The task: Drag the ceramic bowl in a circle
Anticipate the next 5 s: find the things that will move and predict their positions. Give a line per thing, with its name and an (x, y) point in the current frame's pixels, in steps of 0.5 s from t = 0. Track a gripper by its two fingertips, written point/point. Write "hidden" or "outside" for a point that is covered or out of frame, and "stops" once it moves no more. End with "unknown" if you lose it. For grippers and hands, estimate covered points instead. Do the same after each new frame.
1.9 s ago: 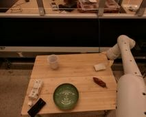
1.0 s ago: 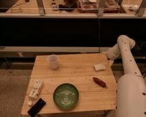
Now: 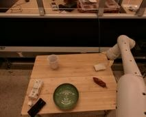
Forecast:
green ceramic bowl: (66, 97) (66, 97) (66, 97) (66, 97) (66, 97) (66, 97) (66, 97) (63, 98) (62, 99) (62, 99) (61, 100)
robot's right gripper: (105, 67)/(98, 56) (105, 67)/(97, 56) (100, 74)/(88, 65) (96, 89)/(80, 86) (92, 94)/(76, 95) (77, 88)/(62, 91) (79, 84)/(65, 87) (74, 88)/(67, 89) (76, 87)/(69, 88) (77, 88)/(67, 90) (76, 90)/(67, 93)

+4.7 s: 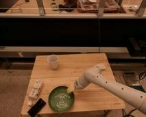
green ceramic bowl: (61, 99) (60, 100) (59, 101) (57, 102) (52, 96) (57, 88) (69, 80) (77, 85) (74, 97) (65, 98) (55, 92)
robot's right gripper: (76, 89)/(67, 91) (76, 90)/(67, 94) (73, 92)/(66, 95) (68, 94)/(67, 95) (63, 89)/(62, 89) (65, 84)/(64, 84) (76, 81)/(76, 81) (89, 83)/(88, 83) (88, 93)/(87, 93) (75, 96)/(74, 96) (67, 87)/(66, 87)

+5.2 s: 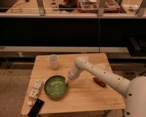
green ceramic bowl: (56, 87) (67, 81) (77, 80) (80, 85) (76, 89) (70, 89) (66, 87) (66, 82) (71, 78) (79, 78) (80, 84)
robot's right gripper: (67, 83)/(66, 83) (76, 74)/(75, 74) (87, 79)/(87, 79) (90, 87)/(89, 87) (85, 88)/(84, 88) (80, 85)/(79, 86) (76, 82)/(75, 82) (74, 77)/(74, 77) (79, 77)/(79, 76) (88, 78)/(88, 78) (93, 85)/(92, 85)

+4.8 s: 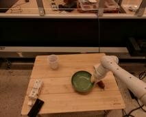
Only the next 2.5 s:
green ceramic bowl: (83, 82) (76, 86) (69, 91) (63, 92) (57, 89) (59, 82)
robot's right gripper: (93, 81)/(92, 81) (91, 90)/(91, 90) (81, 88)/(80, 89) (73, 87)/(72, 87) (67, 82)/(66, 82) (66, 77)/(66, 77)

